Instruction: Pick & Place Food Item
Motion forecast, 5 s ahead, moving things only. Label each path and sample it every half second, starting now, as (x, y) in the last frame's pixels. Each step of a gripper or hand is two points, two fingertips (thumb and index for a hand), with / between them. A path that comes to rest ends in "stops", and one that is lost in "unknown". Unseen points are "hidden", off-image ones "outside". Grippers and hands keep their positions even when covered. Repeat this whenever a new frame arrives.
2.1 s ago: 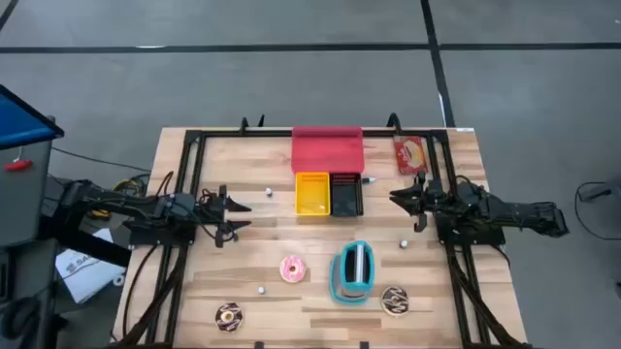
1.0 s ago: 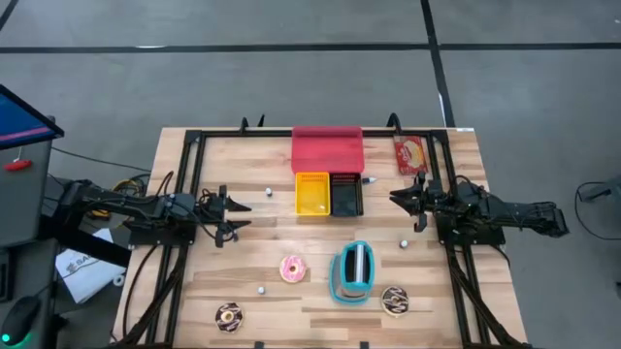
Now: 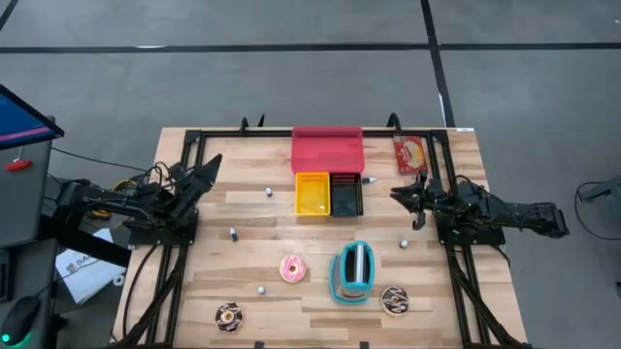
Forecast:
robot's left gripper: (223, 155)/(223, 157) (237, 157)/(241, 163) (248, 176)/(254, 185) (268, 179)/(270, 194) (269, 184)/(271, 199) (269, 190)/(270, 199) (272, 191)/(273, 195) (294, 177)/(295, 180) (309, 182)/(310, 186) (303, 180)/(304, 184) (304, 176)/(306, 183)
robot's right gripper: (391, 192)/(391, 188) (439, 145)/(436, 144) (447, 149)/(443, 147) (435, 149)/(433, 145) (437, 143)/(436, 137) stops

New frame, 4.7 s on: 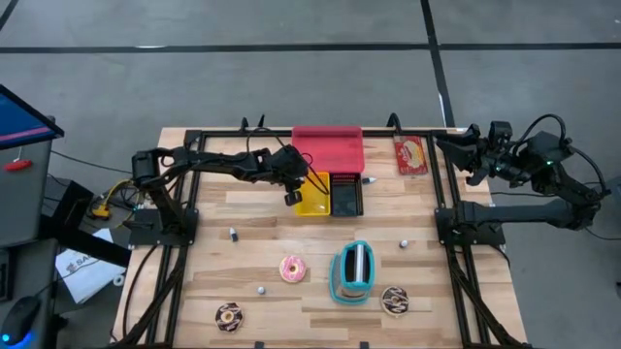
small dark bottle with white cap: (233, 235) (233, 235) (233, 235) (233, 235) (233, 235) (233, 235) hidden hidden hidden (313, 180) (316, 185)
robot's left gripper: (303, 178)/(304, 183) (304, 175)/(306, 184) (261, 192)/(265, 200) (227, 227)/(237, 227) (226, 230)/(235, 229) (230, 236)/(238, 236) (235, 236)/(241, 236) (244, 226)/(249, 225) (288, 189)/(290, 188) (312, 183)/(314, 185) (314, 188)/(315, 192)

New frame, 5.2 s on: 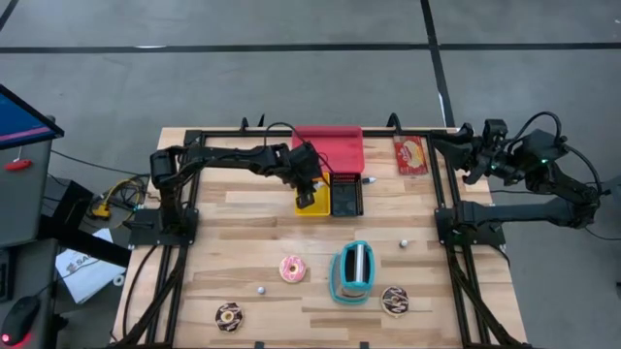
small dark bottle with white cap: (261, 290) (261, 290) (261, 290) hidden hidden hidden hidden hidden hidden hidden (314, 205)
robot's left gripper: (314, 187)/(315, 192) (316, 177)/(318, 187) (273, 212)/(272, 223) (252, 273)/(246, 288) (265, 286)/(261, 300) (264, 286)/(261, 297) (265, 288)/(264, 292) (275, 246)/(275, 250) (304, 186)/(305, 188) (316, 187)/(317, 191) (317, 183)/(319, 190)
robot's right gripper: (432, 141)/(431, 135) (431, 141)/(430, 135) (432, 142)/(430, 136) (433, 140)/(431, 134) (425, 144)/(423, 138) (423, 148)/(421, 142) (423, 148)/(421, 142) (421, 148)/(418, 142) (415, 149)/(413, 143) (415, 147)/(413, 141) (411, 152)/(410, 146)

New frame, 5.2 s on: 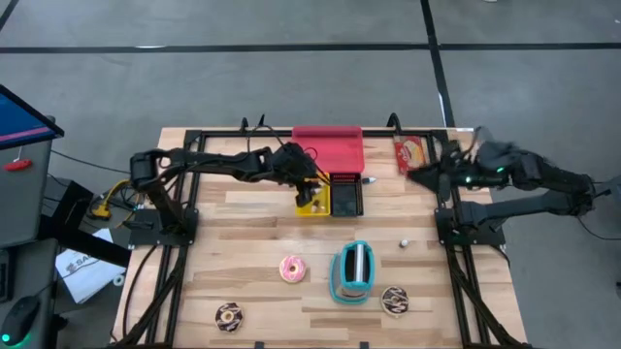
small dark bottle with white cap: (404, 244) hidden hidden hidden hidden hidden hidden hidden (343, 190) (324, 195) (320, 198)
robot's left gripper: (318, 178)/(320, 186) (313, 161)/(314, 173) (305, 153)/(307, 169) (305, 153)/(307, 169) (305, 153)/(307, 169) (305, 153)/(307, 168) (305, 153)/(307, 169) (295, 162)/(296, 177) (280, 168)/(284, 181) (282, 170)/(287, 182) (286, 168)/(291, 180)
robot's right gripper: (406, 178)/(407, 174) (410, 232)/(414, 226) (402, 242)/(409, 237) (400, 243)/(408, 239) (400, 245)/(408, 241) (403, 245)/(408, 242) (404, 244)/(406, 243) (392, 231)/(394, 230) (351, 194)/(353, 194) (327, 194)/(328, 194) (321, 195)/(322, 195)

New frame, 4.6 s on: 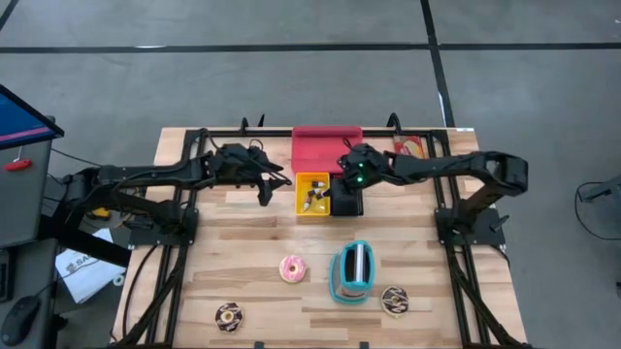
small dark bottle with white cap: (319, 196) (320, 198) (321, 200) (320, 203) (319, 206) stops
hand on the left: outside outside outside outside outside outside outside outside outside (104, 56)/(82, 64) (47, 135)/(33, 131)
hand on the right: outside outside outside outside outside outside outside (453, 6)/(457, 10) (399, 25)/(404, 31) (335, 34)/(340, 41) (279, 16)/(284, 21)
robot's right gripper: (325, 194)/(326, 194) (321, 194)/(322, 193) (320, 190)/(323, 188) (346, 174)/(350, 171) (380, 174)/(380, 167) (374, 178)/(374, 172) (371, 181)/(370, 175) (370, 181)/(369, 175) (367, 186)/(366, 180) (364, 180)/(365, 175) (360, 183)/(362, 178)

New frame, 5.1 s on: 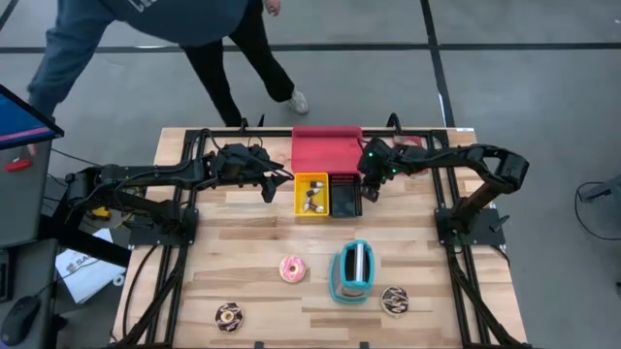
small dark bottle with white cap: hidden hidden hidden hidden (366, 199) (339, 196) (311, 195) (316, 200) stops
hand on the left: (33, 154)/(21, 148) (44, 120)/(33, 118) outside outside outside outside outside outside outside outside outside
robot's left gripper: (284, 166)/(290, 177) (284, 167)/(290, 177) (284, 167)/(290, 178) (284, 167)/(290, 177) (284, 168)/(290, 177) (285, 168)/(290, 178) (285, 168)/(290, 178) (285, 168)/(290, 178) (285, 170)/(290, 180) (285, 192)/(286, 205) (265, 218)/(265, 231)
robot's right gripper: (361, 185)/(363, 179) (363, 184)/(366, 179) (364, 182)/(367, 178) (373, 187)/(374, 185) (377, 199)/(378, 196) (339, 200)/(340, 197) (315, 197)/(315, 194) (311, 193)/(312, 189) (311, 192)/(313, 185) (341, 170)/(344, 163) (369, 167)/(374, 162)

